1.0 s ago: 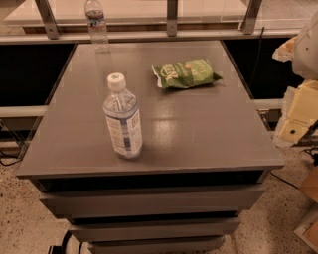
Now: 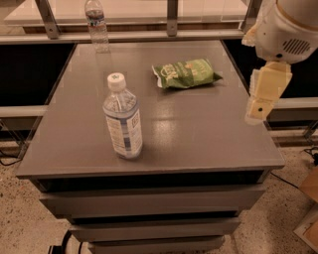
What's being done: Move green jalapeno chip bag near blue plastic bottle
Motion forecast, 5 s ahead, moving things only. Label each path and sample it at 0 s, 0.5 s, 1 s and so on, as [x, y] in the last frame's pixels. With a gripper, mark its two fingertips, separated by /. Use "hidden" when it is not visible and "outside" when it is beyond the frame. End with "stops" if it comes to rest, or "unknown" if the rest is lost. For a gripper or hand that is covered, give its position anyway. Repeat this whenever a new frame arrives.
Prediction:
robot gripper with yellow fingers: [253, 122]/[245, 42] [241, 111]/[232, 38] [228, 100]/[218, 35] [219, 91]/[210, 32] [217, 86]/[210, 31] [214, 83]/[209, 30] [212, 84]/[209, 33] [210, 86]/[208, 38] [207, 88]/[205, 46] [204, 81]/[202, 61] [206, 79]/[204, 61]

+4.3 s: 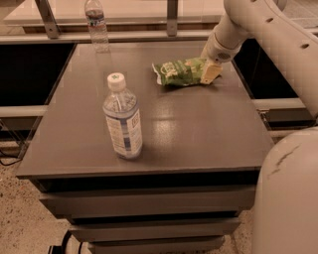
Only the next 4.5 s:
green jalapeno chip bag: [185, 72] [187, 72] [189, 71] [190, 73] [190, 81] [185, 90] [170, 103] [163, 107] [162, 109] [163, 111]
blue-labelled plastic bottle with white cap: [123, 120] [123, 120] [123, 120] [123, 120] [123, 120] [123, 120] [123, 120] [117, 119] stops
robot gripper with yellow fingers: [204, 82]/[202, 61] [206, 80]/[204, 61] [207, 77]/[206, 62] [209, 78]/[208, 64] [210, 85]/[209, 72] [205, 95]/[205, 81] [189, 108]/[191, 93] [182, 111]/[184, 97] [181, 116]/[186, 95] [182, 120]/[190, 93]

